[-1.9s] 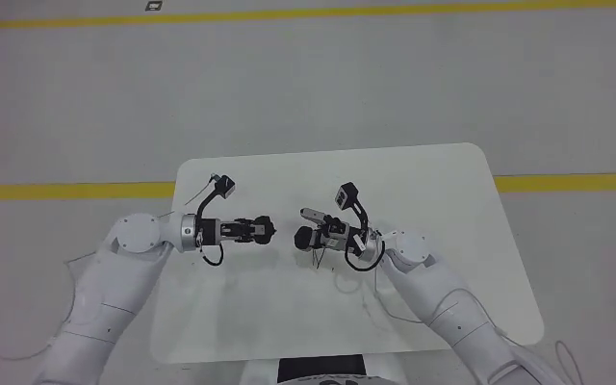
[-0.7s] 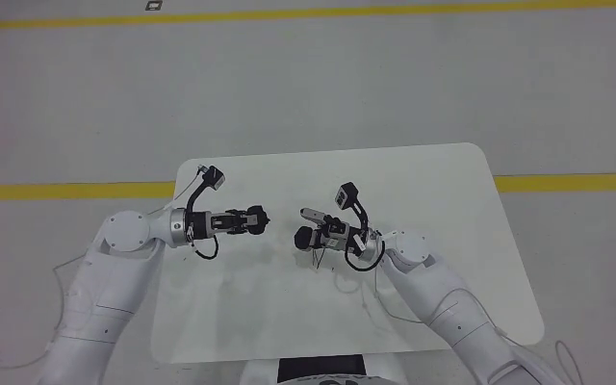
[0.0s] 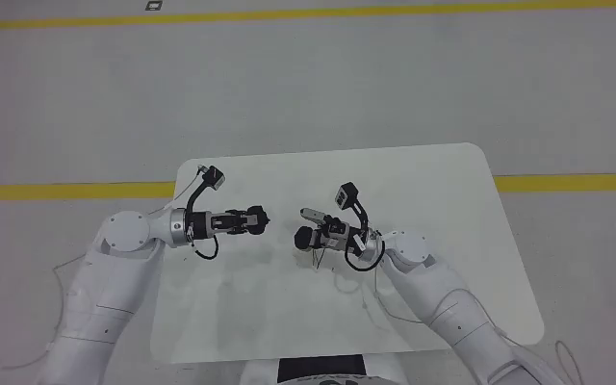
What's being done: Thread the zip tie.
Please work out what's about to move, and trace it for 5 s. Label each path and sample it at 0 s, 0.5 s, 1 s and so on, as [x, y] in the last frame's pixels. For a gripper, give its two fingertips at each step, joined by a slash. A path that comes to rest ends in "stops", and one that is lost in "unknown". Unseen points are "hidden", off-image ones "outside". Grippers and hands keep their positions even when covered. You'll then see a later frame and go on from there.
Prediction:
right gripper: [301, 211]/[295, 238] [289, 213]/[299, 238] [288, 220]/[311, 232] [288, 228]/[323, 227] [287, 234]/[329, 223] [285, 238]/[328, 222] [282, 242]/[326, 221] [285, 241]/[329, 221] [289, 239]/[333, 221] [291, 238]/[334, 221] [297, 236]/[330, 222]

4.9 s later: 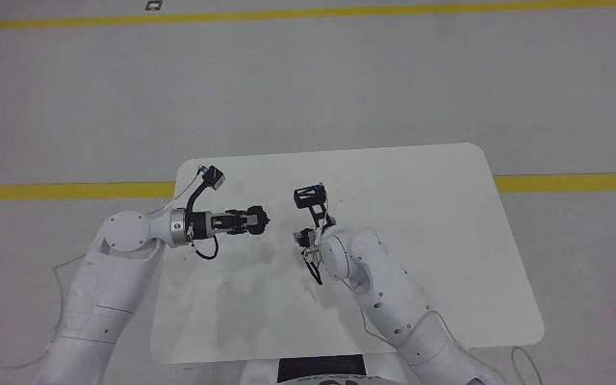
right gripper: [295, 236]/[331, 221] [302, 235]/[326, 225] [306, 234]/[322, 228] [309, 236]/[321, 231] [308, 237]/[318, 232] [306, 241]/[317, 237] stops

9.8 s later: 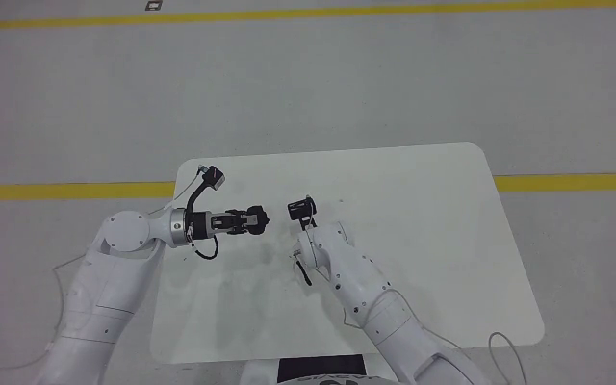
black zip tie: hidden hidden hidden hidden hidden hidden [312, 218] [316, 213] [321, 207] [314, 199] [309, 198]
right gripper: [310, 243]/[319, 239] [312, 242]/[317, 239] [313, 242]/[316, 240] [314, 240]/[317, 238] [312, 235]/[315, 233] [312, 225]/[316, 223] [313, 216]/[317, 214] [318, 210]/[322, 208] [324, 205]/[328, 203] [315, 199]/[319, 198] [309, 199]/[313, 197]

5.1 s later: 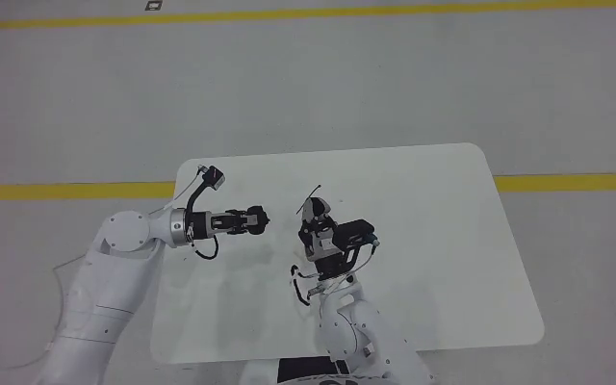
black zip tie: [308, 198] [308, 198] [308, 198] [308, 198] [307, 197] [302, 200] [302, 200] [299, 202] [296, 203] stops
left gripper: [268, 219]/[268, 222] [277, 218]/[277, 221] [284, 217]/[284, 220] stops
right gripper: [308, 199]/[312, 197] [308, 199]/[312, 197] [308, 199]/[312, 197] [308, 199]/[312, 197] [307, 198]/[311, 196] [301, 200]/[305, 199] [301, 200]/[305, 199] [298, 202]/[302, 201] [295, 204]/[299, 202] stops

